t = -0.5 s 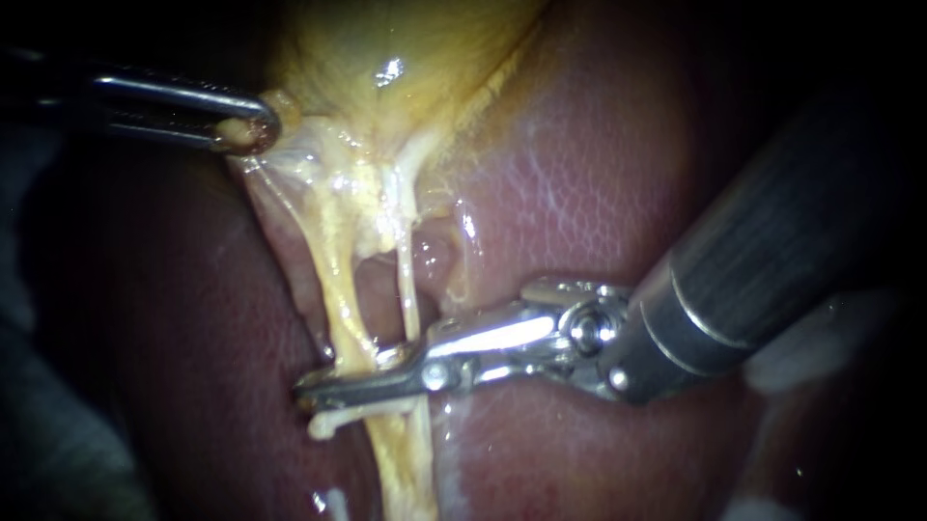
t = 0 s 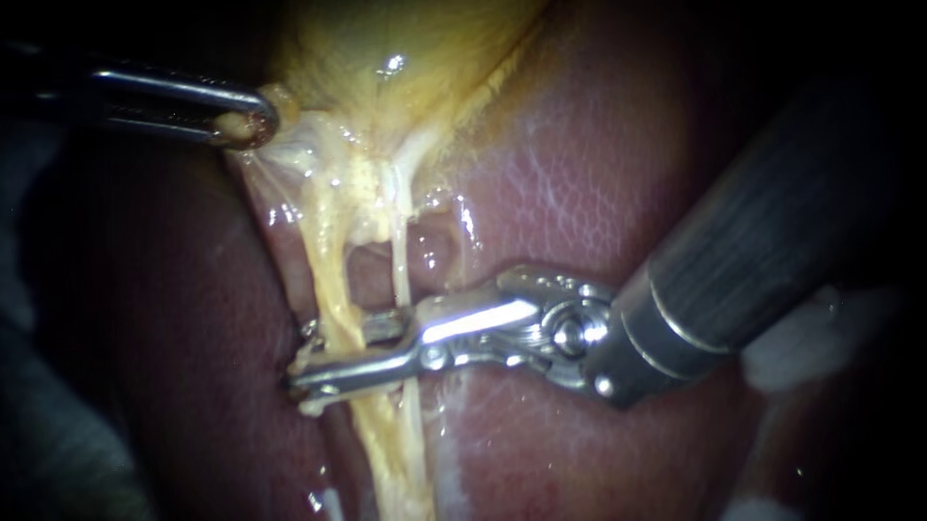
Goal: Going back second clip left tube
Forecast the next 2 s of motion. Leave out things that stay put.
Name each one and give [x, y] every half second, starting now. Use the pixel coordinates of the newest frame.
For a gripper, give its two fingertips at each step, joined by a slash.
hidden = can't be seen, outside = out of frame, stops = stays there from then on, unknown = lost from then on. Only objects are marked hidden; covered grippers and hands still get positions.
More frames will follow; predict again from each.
white surgical clip: [345, 357] [342, 359] [342, 359] [360, 365] [374, 370]
left gripper: [274, 111]/[267, 136] [274, 111]/[267, 136] [274, 111]/[267, 136] [301, 128]/[292, 151] [323, 140]/[313, 164]
right gripper: [304, 329]/[290, 388] [362, 324]/[338, 397] [471, 262]/[471, 359] [517, 260]/[520, 360] [555, 258]/[559, 360]

